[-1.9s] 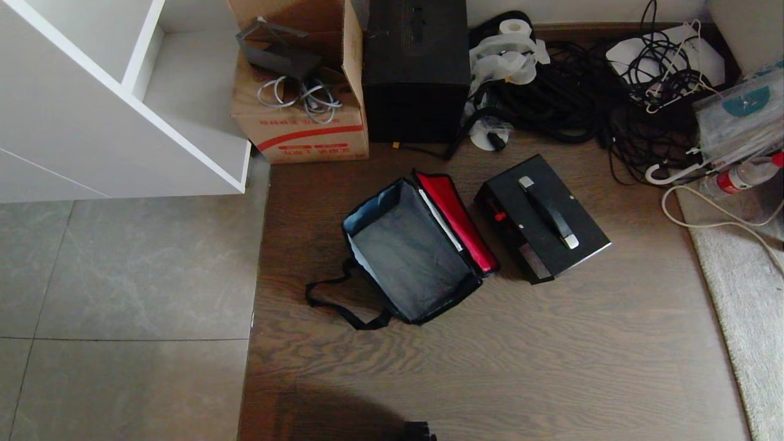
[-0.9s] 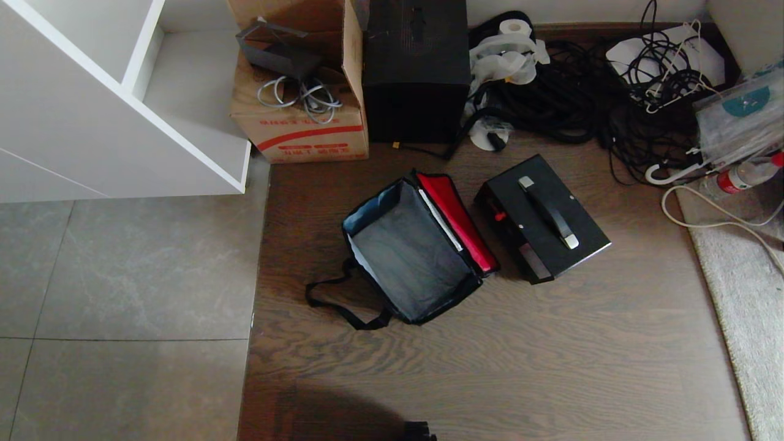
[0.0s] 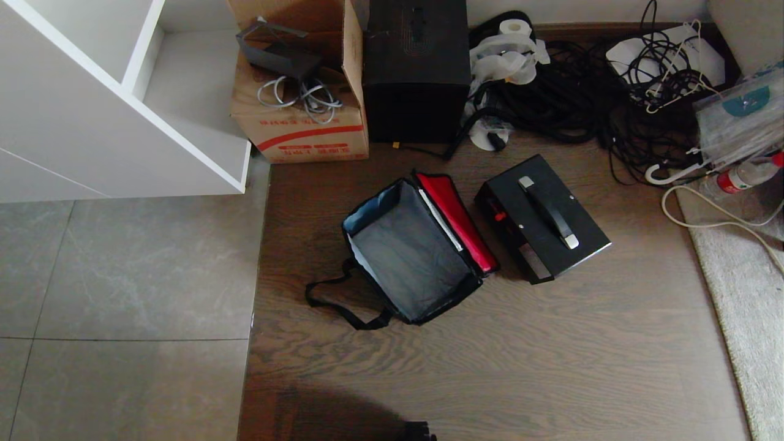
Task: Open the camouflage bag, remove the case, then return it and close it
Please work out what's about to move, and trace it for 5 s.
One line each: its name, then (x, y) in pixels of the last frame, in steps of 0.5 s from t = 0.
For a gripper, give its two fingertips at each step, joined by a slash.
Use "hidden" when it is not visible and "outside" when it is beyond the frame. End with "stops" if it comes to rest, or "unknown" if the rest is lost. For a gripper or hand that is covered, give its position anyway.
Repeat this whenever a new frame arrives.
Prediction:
right gripper: outside outside outside outside outside outside (707, 386)/(709, 382) (627, 275)/(629, 271) (569, 212)/(572, 208) (536, 211)/(542, 209) (519, 212)/(539, 211)

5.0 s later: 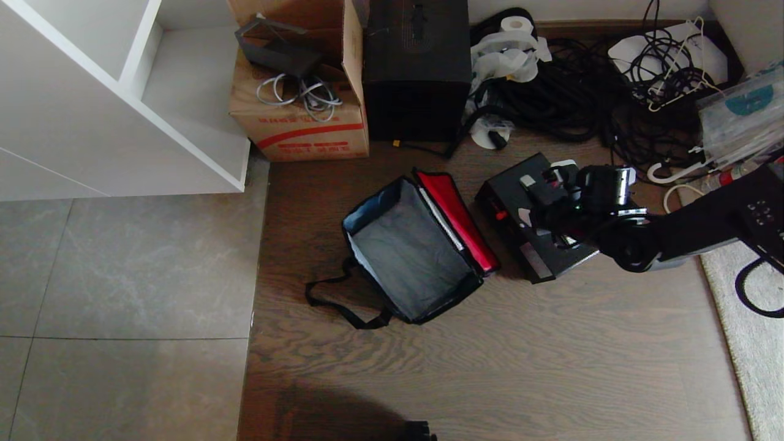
right gripper: (519, 212)/(539, 211) (521, 225)/(547, 221) (526, 227)/(552, 221) (536, 230)/(561, 221) (548, 223)/(564, 215) (559, 216)/(561, 202) (557, 218)/(559, 203) (547, 219)/(554, 205) (545, 221)/(553, 210) stops

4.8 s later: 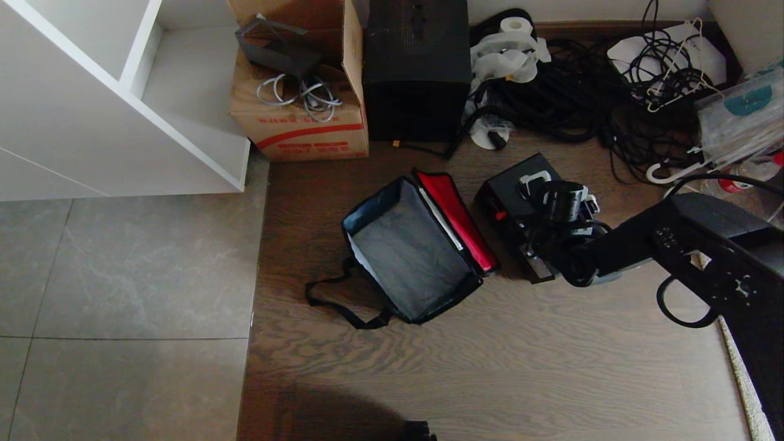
black case with handle: (543, 218) (547, 215) (553, 213) (554, 215) (565, 215) (579, 213) (587, 200) (594, 187) (582, 182) (550, 179) (524, 185)
right gripper: (541, 224)/(551, 218) (554, 218)/(561, 213) (567, 212)/(573, 207) (568, 213)/(574, 208) (574, 209)/(580, 205) (580, 205)/(586, 200) (589, 190)/(595, 185) (597, 175)/(603, 170) (584, 167)/(590, 162) (554, 164)/(560, 159) (526, 171)/(532, 166)

